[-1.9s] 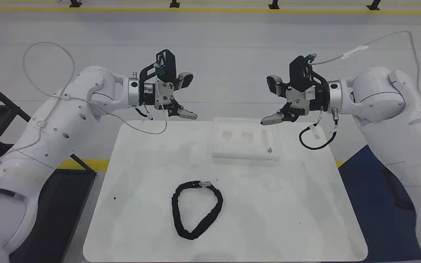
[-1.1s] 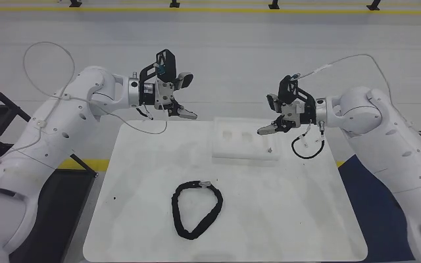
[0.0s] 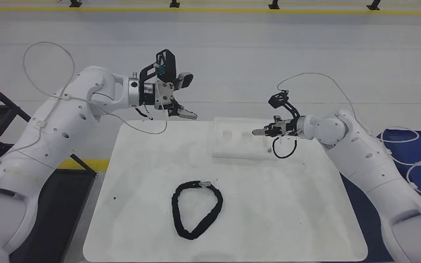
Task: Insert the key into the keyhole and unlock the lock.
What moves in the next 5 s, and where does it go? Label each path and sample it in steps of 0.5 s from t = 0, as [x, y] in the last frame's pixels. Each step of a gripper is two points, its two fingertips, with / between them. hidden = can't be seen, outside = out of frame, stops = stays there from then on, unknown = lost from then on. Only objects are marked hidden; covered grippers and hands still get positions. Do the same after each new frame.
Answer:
small silver key: [270, 151] [270, 151] [270, 151] [270, 151] [270, 151] hidden hidden hidden [249, 135] [260, 130] [265, 128]
left gripper: [191, 76]/[196, 118] [191, 76]/[196, 118] [191, 76]/[196, 118] [191, 76]/[196, 118] [191, 76]/[196, 118] [191, 76]/[196, 118] [191, 76]/[196, 118] [191, 76]/[196, 118] [191, 76]/[196, 118] [191, 76]/[196, 118] [190, 86]/[195, 126]
right gripper: [274, 116]/[253, 133] [276, 120]/[251, 132] [277, 126]/[254, 136] [277, 132]/[257, 140] [276, 138]/[260, 144] [273, 142]/[263, 146] [270, 146]/[266, 148] [260, 139]/[257, 142] [254, 133]/[252, 136] [266, 129]/[263, 134] [271, 127]/[268, 133]

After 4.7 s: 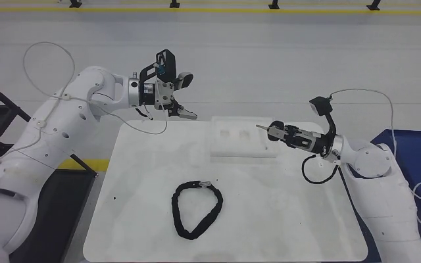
black sleeved chain lock: [197, 209] [197, 209] [197, 209] [197, 209] [197, 209] [197, 209] [197, 209] [197, 209] [197, 209] [198, 207] [205, 193]
left gripper: [191, 76]/[196, 118] [190, 92]/[195, 131] [188, 108]/[194, 144] [194, 139]/[193, 173] [197, 151]/[194, 185] [199, 159]/[196, 192] [201, 164]/[197, 196] [204, 168]/[198, 199] [206, 175]/[201, 196] [209, 177]/[207, 183] [219, 164]/[218, 171]

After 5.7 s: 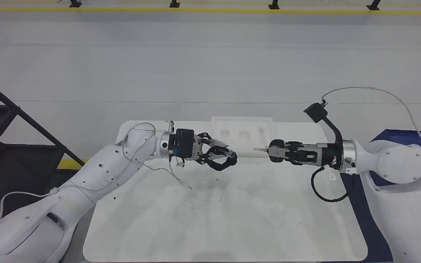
small silver key: [263, 150] [261, 158] [259, 158] [259, 157] [261, 156] [260, 155] [259, 154] [258, 155] [257, 157] stops
black sleeved chain lock: [221, 158] [233, 160] [233, 166] [235, 166] [239, 163] stops
left gripper: [228, 145]/[226, 155] [240, 141]/[239, 151] [241, 140]/[239, 151] [242, 141]/[240, 151] [244, 143]/[243, 154] stops
right gripper: [270, 149]/[267, 152] [267, 156]/[264, 159] [265, 156]/[262, 159] [265, 157]/[262, 160] [266, 156]/[263, 159] [265, 155]/[262, 158] [264, 155]/[261, 157] [263, 156]/[260, 158] [262, 158]/[259, 160] [262, 159]/[259, 162] [261, 161]/[258, 163]

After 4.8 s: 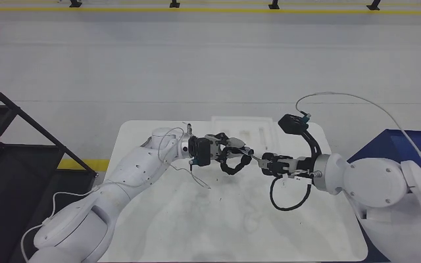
small silver key: [257, 159] [257, 160] [257, 160] [256, 160] [256, 162] [255, 163] [254, 163] [253, 158] [253, 150] [254, 143] [255, 140]
black sleeved chain lock: [236, 160] [237, 164] [237, 165] [237, 166] [236, 167] [237, 168] [237, 169] [235, 167] [230, 166] [227, 164] [231, 161]
left gripper: [245, 145]/[243, 154] [246, 147]/[244, 156] [246, 147]/[244, 156] [246, 149]/[244, 158] [247, 151]/[245, 160] [247, 153]/[245, 161] [248, 152]/[246, 161] [246, 149]/[244, 157] [241, 143]/[241, 152] [239, 138]/[239, 147] [243, 136]/[243, 145]
right gripper: [261, 160]/[259, 163] [261, 161]/[258, 164] [261, 161]/[258, 164] [260, 162]/[258, 165] [259, 164]/[256, 166] [258, 164]/[255, 167] [256, 163]/[254, 166] [259, 154]/[252, 166] [265, 140]/[251, 165] [268, 131]/[251, 165] [262, 136]/[256, 169]

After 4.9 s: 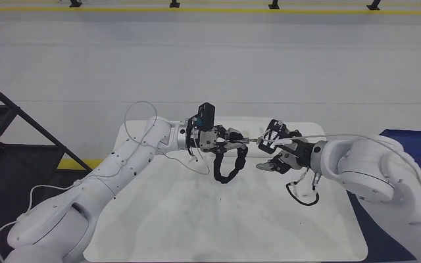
small silver key: [255, 140] [257, 141] [258, 142] [257, 144] [257, 150] [257, 150] [256, 151] [252, 158] [250, 185] [248, 201] [246, 204]
black sleeved chain lock: [230, 160] [234, 161] [235, 163] [233, 164] [233, 169] [234, 169] [237, 177] [233, 179] [229, 187] [229, 193] [228, 194]
left gripper: [242, 136]/[242, 145] [245, 137]/[245, 145] [246, 138]/[246, 147] [245, 141]/[245, 149] [245, 145]/[245, 154] [246, 146]/[245, 154] [245, 147]/[245, 155] [240, 153]/[239, 161] [238, 178]/[237, 185] [233, 171]/[232, 186] [221, 121]/[220, 154]
right gripper: [262, 137]/[257, 166] [265, 131]/[254, 178] [262, 131]/[250, 179] [263, 132]/[254, 170] [256, 148]/[255, 153] [258, 149]/[257, 153] [260, 147]/[255, 155] [267, 137]/[251, 166] [280, 131]/[257, 168] [279, 129]/[258, 166] [273, 118]/[260, 158]

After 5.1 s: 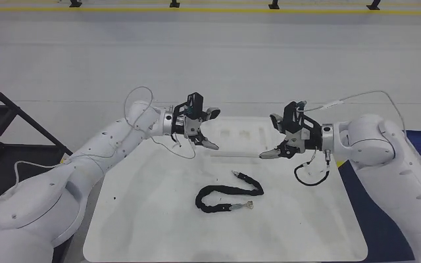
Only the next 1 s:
left gripper: [219, 111]/[218, 148] [209, 75]/[211, 116] [205, 63]/[211, 104]
right gripper: [272, 116]/[260, 156] [267, 82]/[259, 123] [264, 68]/[255, 109]

